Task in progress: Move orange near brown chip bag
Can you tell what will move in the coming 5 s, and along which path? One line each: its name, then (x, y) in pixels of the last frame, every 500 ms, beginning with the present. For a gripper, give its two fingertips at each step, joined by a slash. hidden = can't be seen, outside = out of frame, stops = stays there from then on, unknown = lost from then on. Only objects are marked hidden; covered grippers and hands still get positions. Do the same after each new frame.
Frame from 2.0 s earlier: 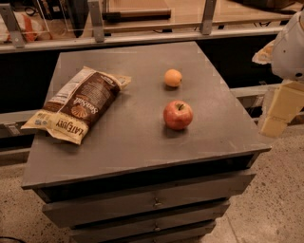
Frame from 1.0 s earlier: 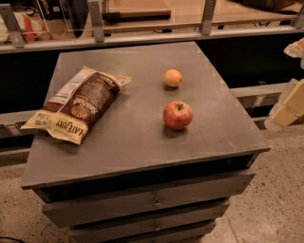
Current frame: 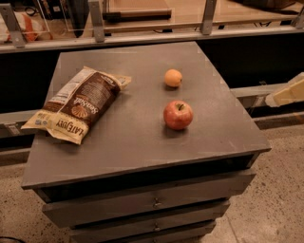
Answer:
robot gripper: (267, 101)/(302, 50) (259, 88)/(292, 44) (249, 80)/(280, 39) (239, 73)/(268, 34) (223, 72)/(246, 36) (206, 76)/(222, 42) (191, 82)/(204, 46) (183, 85)/(197, 47) (177, 90)/(190, 53) (172, 93)/(183, 59) (168, 90)/(178, 63)

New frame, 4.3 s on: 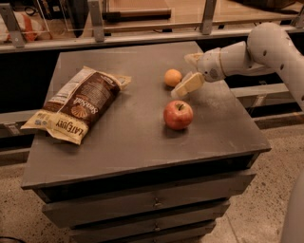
orange: (173, 78) (173, 78) (173, 78) (172, 76) (170, 72) (159, 69) (151, 71) (138, 76) (128, 81) (120, 87) (116, 93)
robot gripper: (173, 94)/(185, 58) (170, 91)/(180, 62) (166, 88)/(174, 66) (163, 84)/(169, 67) (161, 78)/(166, 64) (151, 76)/(156, 61) (143, 79)/(148, 63) (130, 83)/(135, 68) (120, 89)/(125, 72) (112, 95)/(117, 78) (108, 102)/(113, 85)

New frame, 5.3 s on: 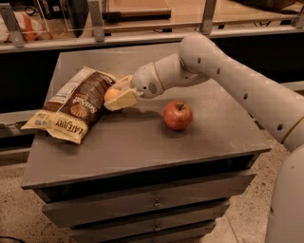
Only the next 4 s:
robot gripper: (105, 106)/(111, 89) (105, 107)/(110, 90) (105, 108)/(110, 91) (105, 110)/(110, 89) (107, 117)/(110, 84) (112, 119)/(114, 79) (121, 114)/(125, 73) (135, 107)/(141, 65) (149, 103)/(159, 61)

